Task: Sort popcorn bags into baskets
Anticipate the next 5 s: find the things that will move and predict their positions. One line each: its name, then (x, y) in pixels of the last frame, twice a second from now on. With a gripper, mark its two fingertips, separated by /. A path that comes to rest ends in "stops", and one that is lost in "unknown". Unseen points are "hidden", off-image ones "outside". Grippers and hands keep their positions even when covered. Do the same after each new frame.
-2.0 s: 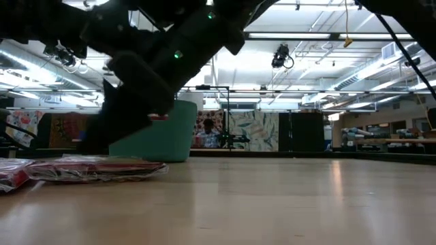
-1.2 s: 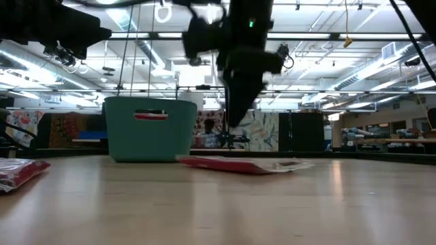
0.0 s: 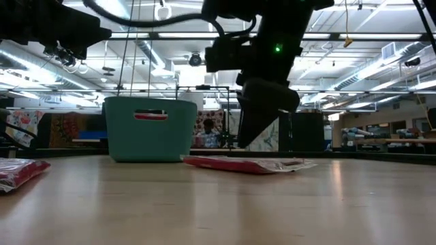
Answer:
robot's right gripper: (241, 147)/(241, 141) (238, 144)/(237, 138) (243, 142)/(242, 137) (242, 142)/(242, 137) (242, 142)/(242, 136) (242, 142)/(242, 136) (231, 138)/(232, 133) (199, 120)/(208, 116) (198, 145)/(209, 136) (200, 152)/(212, 140) (203, 155)/(214, 143)

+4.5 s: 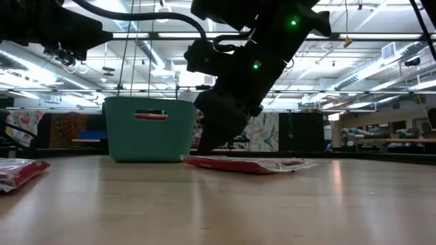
red wrapped popcorn bag: (247, 165) (248, 165) (249, 165) (249, 165) (246, 164) (249, 146) (256, 116) (228, 99) (200, 82) (177, 72) (164, 74)
robot's left gripper: (113, 37)/(105, 29) (113, 37)/(106, 29) (113, 37)/(106, 29) (113, 37)/(106, 29) (113, 36)/(106, 28) (113, 36)/(106, 28) (113, 36)/(106, 28) (113, 36)/(106, 28) (113, 36)/(106, 28) (114, 35)/(108, 29) (115, 27)/(108, 21)
robot's right gripper: (200, 152)/(212, 140) (203, 155)/(214, 143) (218, 162)/(228, 149) (212, 160)/(223, 148) (219, 182)/(227, 169) (234, 171)/(234, 170) (240, 112)/(240, 112) (225, 88)/(225, 87) (192, 78)/(192, 77) (175, 64)/(175, 63) (153, 74)/(153, 73)

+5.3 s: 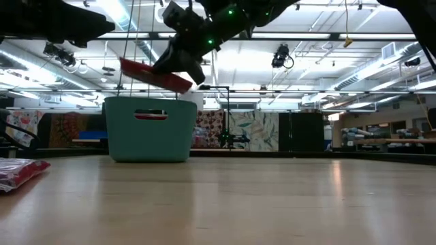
red wrapped popcorn bag: (155, 76) (154, 92) (152, 108) (151, 114) stops
red wrapped popcorn bag: (8, 174) (8, 174) (8, 174) (8, 174) (8, 174) (8, 174) (8, 174) (8, 174) (11, 172) (12, 160) (29, 129)
robot's left gripper: (115, 27)/(108, 21) (115, 27)/(108, 21) (115, 27)/(108, 21) (75, 14)/outside (51, 78)/(20, 55) outside outside (21, 146)/outside outside outside (20, 108)/(20, 108)
robot's right gripper: (152, 70)/(152, 69) (147, 69)/(147, 68) (151, 59)/(153, 57) (143, 40)/(142, 42) (128, 59)/(132, 63) (138, 96)/(142, 96) (167, 84)/(169, 84) (155, 72)/(159, 73) (155, 67)/(159, 70) (159, 70)/(162, 73) (228, 110)/(224, 104)

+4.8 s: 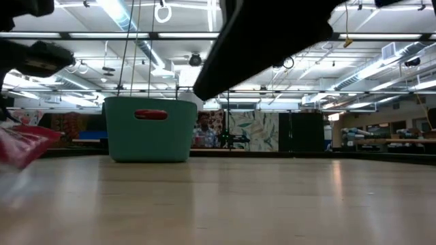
red wrapped popcorn bag: (15, 146) (50, 105) (86, 63) (118, 39) (137, 84) (149, 111) stops
robot's left gripper: (4, 129)/(4, 129) (36, 82)/(36, 82) (74, 33)/(74, 33) (125, 42)/(125, 42) (151, 73)/(151, 73) (147, 97)/(146, 98) (152, 72)/(152, 72) (158, 30)/(157, 27) (143, 34)/(142, 31) (124, 25)/(123, 22) (117, 22)/(115, 19)
robot's right gripper: (198, 94)/(196, 91) (265, 124)/(259, 114) (290, 100)/(286, 95) (288, 87)/(286, 86) (273, 98)/(271, 96) (266, 97)/(263, 95) (270, 84)/(270, 84) (298, 73)/(298, 75) (319, 69)/(319, 72) (323, 61)/(323, 63) (324, 64)/(325, 66)

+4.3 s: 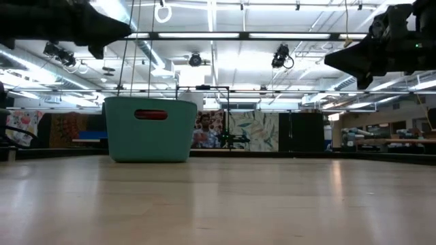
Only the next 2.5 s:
robot's left gripper: (131, 31)/(130, 28) (118, 24)/(117, 22) (106, 8)/(106, 7) outside stops

